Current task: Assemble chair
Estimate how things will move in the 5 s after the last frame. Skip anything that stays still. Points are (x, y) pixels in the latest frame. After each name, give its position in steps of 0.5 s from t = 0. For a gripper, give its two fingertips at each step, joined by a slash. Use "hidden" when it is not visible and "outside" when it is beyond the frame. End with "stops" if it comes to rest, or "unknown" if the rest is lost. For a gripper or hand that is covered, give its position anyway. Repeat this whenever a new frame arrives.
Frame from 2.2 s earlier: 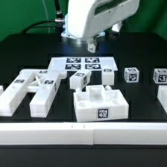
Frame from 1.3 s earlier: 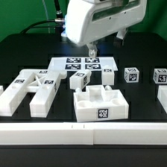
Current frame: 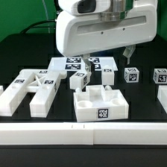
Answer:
white chair seat: (101, 104) (101, 104) (101, 104) (101, 104) (100, 104) (100, 104) (109, 104) (129, 112) (137, 115) (139, 116) (138, 114)
gripper: (93, 71)/(120, 65) (93, 77)/(124, 74) (96, 94)/(126, 90) (103, 102)/(132, 98) (113, 101)/(122, 100) (117, 100)/(118, 100) (126, 101)/(127, 100) (150, 111)/(152, 111) (160, 115)/(162, 115) (145, 116)/(159, 116) (130, 96)/(164, 95)

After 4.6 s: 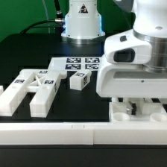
gripper: (138, 114)/(160, 114) (129, 91)/(163, 91) (131, 85)/(165, 84) (110, 67)/(139, 67) (97, 65)/(125, 65) (91, 66)/(118, 66) (93, 66)/(119, 66) (90, 71)/(117, 71) (92, 75)/(118, 75) (99, 76)/(114, 76) (100, 76)/(112, 76)

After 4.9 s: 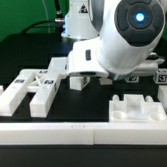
white chair leg: (105, 75) (107, 66) (110, 56) (115, 49) (121, 50) (133, 57) (146, 64) (155, 71) (163, 83) (162, 90) (159, 96)
gripper: (100, 76)/(112, 76) (101, 64)/(113, 64) (103, 57)/(115, 57) (108, 42)/(122, 42) (113, 44)/(128, 44) (128, 40)/(145, 39) (136, 48)/(154, 47) (145, 52)/(163, 51) (164, 65)/outside (155, 71)/outside (151, 75)/outside

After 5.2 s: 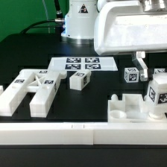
white chair seat: (137, 114) (138, 115) (139, 116) (140, 116) (140, 116) (140, 116) (140, 116) (139, 116) (140, 115) (144, 113) (136, 111)
white chair leg: (159, 98) (161, 101) (163, 103) (163, 102) (163, 102) (163, 102) (163, 102) (163, 102) (163, 102) (163, 100) (152, 98)
gripper: (151, 78)/outside (152, 83)/outside (155, 83)/outside (145, 84)/outside (145, 74)/outside (144, 80)/outside (147, 86)/outside (151, 91)/outside (157, 90)/outside (159, 89)/outside (148, 86)/(165, 91)

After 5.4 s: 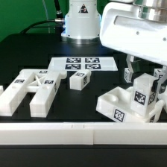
white chair seat: (129, 109) (128, 112) stops
white chair leg: (144, 97) (143, 99) (143, 99) (143, 99) (143, 99) (143, 99) (143, 99) (143, 99) (143, 99) (144, 99) (146, 100)
gripper: (138, 84)/(153, 90) (130, 80)/(164, 91) (127, 81)/outside (134, 86)/outside (138, 86)/outside (126, 85)/(160, 81) (125, 85)/(159, 81) (137, 87)/(166, 80) (138, 88)/(166, 82) (132, 93)/(160, 87) (137, 93)/(151, 90)

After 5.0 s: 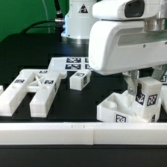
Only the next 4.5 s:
white chair seat: (129, 112) (128, 112) (128, 112) (130, 112) (135, 112) (143, 112) stops
white chair leg: (146, 100) (145, 100) (143, 101) (144, 101) (151, 100) (161, 99) (163, 100) stops
gripper: (137, 93)/(151, 90) (137, 93)/(151, 90) (131, 93)/(148, 93) (137, 92)/(154, 94) (149, 90)/(162, 94) (164, 91)/outside (161, 88)/outside (152, 88)/outside (144, 89)/outside (145, 91)/outside

